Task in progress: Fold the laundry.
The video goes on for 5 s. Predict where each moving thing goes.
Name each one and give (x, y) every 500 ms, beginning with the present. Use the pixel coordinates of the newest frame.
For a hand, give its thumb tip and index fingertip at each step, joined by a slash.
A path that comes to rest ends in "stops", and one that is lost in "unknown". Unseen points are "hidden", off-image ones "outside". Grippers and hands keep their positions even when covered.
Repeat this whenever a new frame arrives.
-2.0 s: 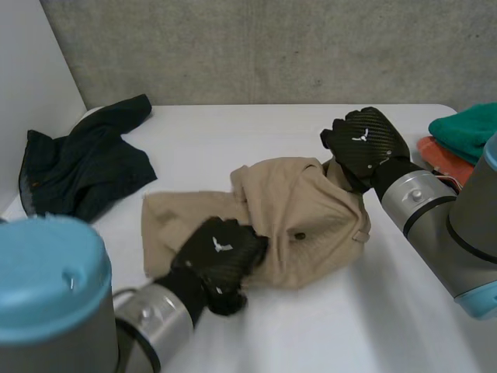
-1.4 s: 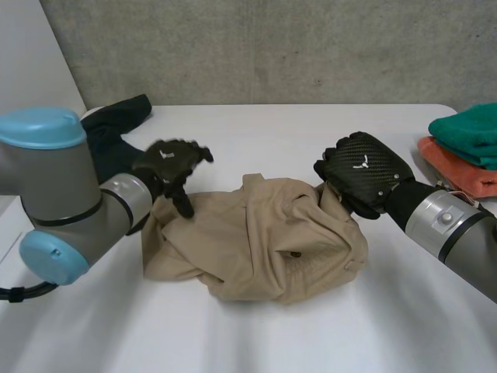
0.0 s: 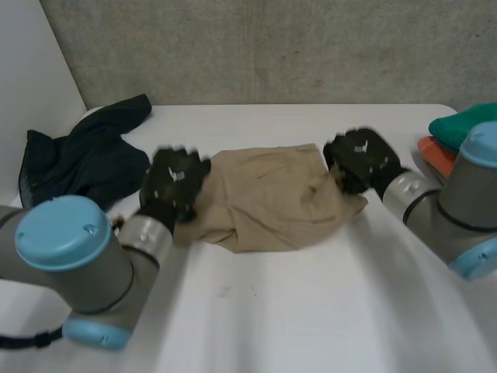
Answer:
tan shorts: (262, 199) (262, 204) (262, 204) (262, 204) (262, 205) (266, 210) (268, 224) (263, 95) (271, 128) (281, 244) (280, 270)
left robot hand: (192, 216)/(205, 177) (179, 198)/(206, 117) (197, 207)/(220, 160) (211, 197)/(226, 165) (207, 199)/(218, 176) (188, 220)/(203, 192) (180, 266)/(196, 237) outside (189, 245)/(203, 218) (149, 333)/(178, 293) (157, 284)/(195, 233)
right robot hand: (342, 187)/(328, 162) (384, 214)/(354, 148) (390, 275)/(352, 212) (374, 266)/(342, 215) (357, 248)/(335, 216) (374, 230)/(349, 201) (375, 248)/(348, 224) (387, 83)/(372, 64) (365, 150)/(348, 126) (374, 315)/(344, 291) (382, 329)/(351, 306)

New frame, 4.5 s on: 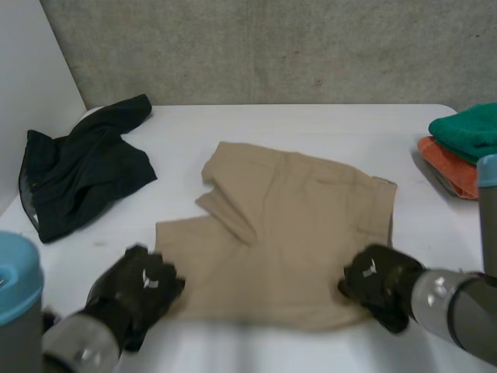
tan shorts: (281, 242) (280, 270) (280, 270) (280, 270) (280, 269) (278, 267) (277, 264) (276, 260) (282, 250) (290, 209) (290, 199)
left robot hand: (149, 336)/(177, 297) (156, 286)/(194, 234) (180, 248)/(205, 213) (194, 230)/(211, 205) (200, 228)/(212, 210) (190, 227)/(201, 209) (175, 238)/(198, 195) (171, 341)/(208, 272) (193, 303)/(215, 260) (216, 189)/(228, 162) (216, 177)/(229, 133)
right robot hand: (374, 314)/(343, 290) (383, 330)/(351, 306) (380, 321)/(349, 297) (378, 318)/(348, 294) (379, 313)/(351, 290) (380, 311)/(352, 288) (376, 302)/(349, 278) (373, 288)/(346, 261) (371, 268)/(347, 241) (360, 200)/(343, 175) (367, 204)/(356, 181)

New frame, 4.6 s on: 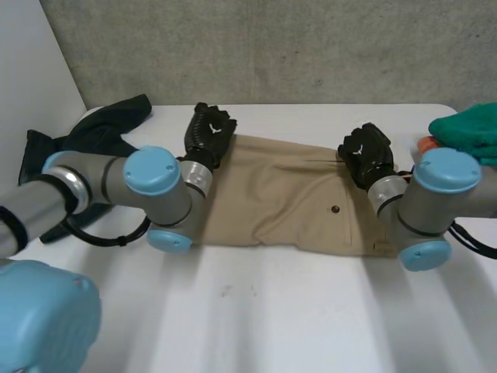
tan shorts: (292, 197) (289, 200) (286, 203) (337, 216) (282, 219) (282, 226) (283, 228) (283, 228) (281, 228) (292, 216) (321, 188)
left robot hand: (221, 159)/(231, 135) (214, 183)/(228, 132) (208, 206)/(225, 128) (198, 205)/(214, 125) (194, 197)/(208, 120) (249, 217)/(264, 151) (254, 216)/(278, 146) (258, 183)/(309, 94) (266, 206)/(335, 113) (265, 212)/(334, 121) (264, 219)/(333, 130)
right robot hand: (356, 180)/(342, 155) (371, 212)/(361, 188) (385, 244)/(381, 221) (421, 229)/(405, 201) (246, 253)/(227, 223) (319, 220)/(296, 158) (330, 235)/(303, 174) (340, 242)/(308, 172) (326, 275)/(290, 210) (330, 249)/(297, 193) (356, 199)/(331, 158)

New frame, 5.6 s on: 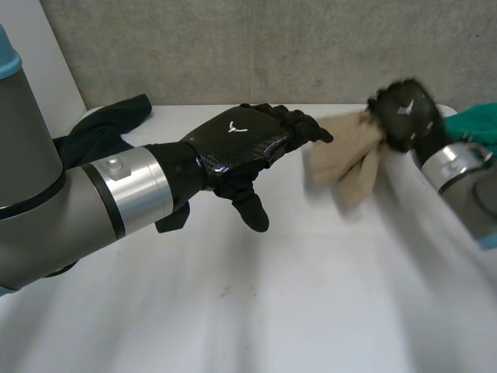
tan shorts: (357, 154) (410, 140) (463, 126) (464, 131) stops
dark navy shorts: (84, 168) (84, 168) (84, 168) (84, 168) (84, 168) (84, 168) (84, 168) (95, 165) (156, 187) (246, 239) (250, 236)
green garment: (472, 135) (470, 144) (469, 153) (468, 164) stops
left robot hand: (262, 228)/(332, 140) (261, 225)/(329, 135) (260, 222)/(327, 130) (260, 216)/(326, 123) (259, 212)/(326, 117) (203, 160)/(239, 69) (102, 126)/(99, 68) (88, 169)/(101, 145) (150, 144)/(167, 105) (220, 159)/(244, 97) (201, 177)/(223, 118)
right robot hand: (386, 140)/(370, 115) outside outside outside outside outside (392, 157)/(371, 76) (369, 224)/(339, 155) (389, 221)/(363, 152) (397, 225)/(376, 155) (388, 236)/(363, 166)

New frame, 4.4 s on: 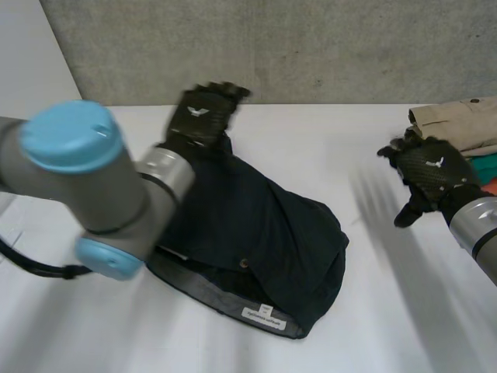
dark navy shorts: (245, 239) (250, 236) (254, 233) (258, 230) (258, 230) (259, 227) (262, 218) (269, 224) (276, 234) (284, 244) (287, 237)
left robot hand: (224, 155)/(248, 93) (205, 173)/(228, 114) (185, 191)/(207, 135) (166, 209)/(186, 156) (168, 235)/(193, 207) (207, 247)/(224, 223) (284, 274)/(301, 241) (257, 279)/(278, 239) (204, 278)/(229, 231) (151, 278)/(180, 223) (145, 282)/(172, 227)
right robot hand: (398, 223)/(379, 153) (390, 234)/(366, 164) (381, 245)/(353, 175) (373, 256)/(340, 186) (353, 307)/(325, 233) (332, 255)/(308, 212) (327, 155)/(310, 126) (326, 193)/(309, 158) (325, 266)/(306, 220) (325, 339)/(303, 281) (331, 304)/(312, 261)

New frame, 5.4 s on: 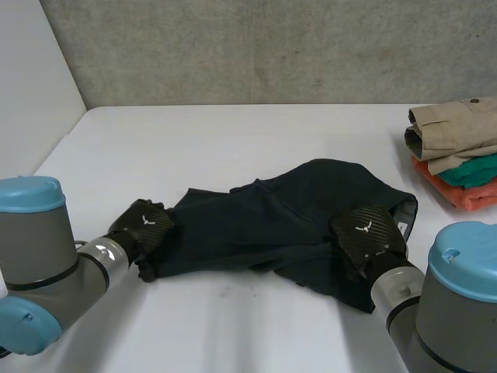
dark navy shorts: (292, 229) (300, 227) (298, 188) (281, 31) (272, 163) (267, 239) (265, 254) (264, 255) (265, 252) (266, 250) (266, 248)
left robot hand: (149, 278)/(171, 235) (160, 266)/(177, 239) (158, 225)/(178, 193) outside (180, 211)/(193, 185) (152, 346)/(182, 311) (161, 245)/(197, 185) (170, 222)/(201, 168) (180, 218)/(201, 179) (189, 214)/(202, 190) (158, 253)/(186, 189)
right robot hand: (349, 272)/(334, 232) (354, 256)/(340, 219) (394, 218)/(370, 185) outside (334, 190)/(322, 162) (371, 281)/(351, 255) (379, 298)/(356, 267) (378, 296)/(356, 265) (376, 290)/(354, 259) (373, 284)/(352, 253) (377, 275)/(356, 244)

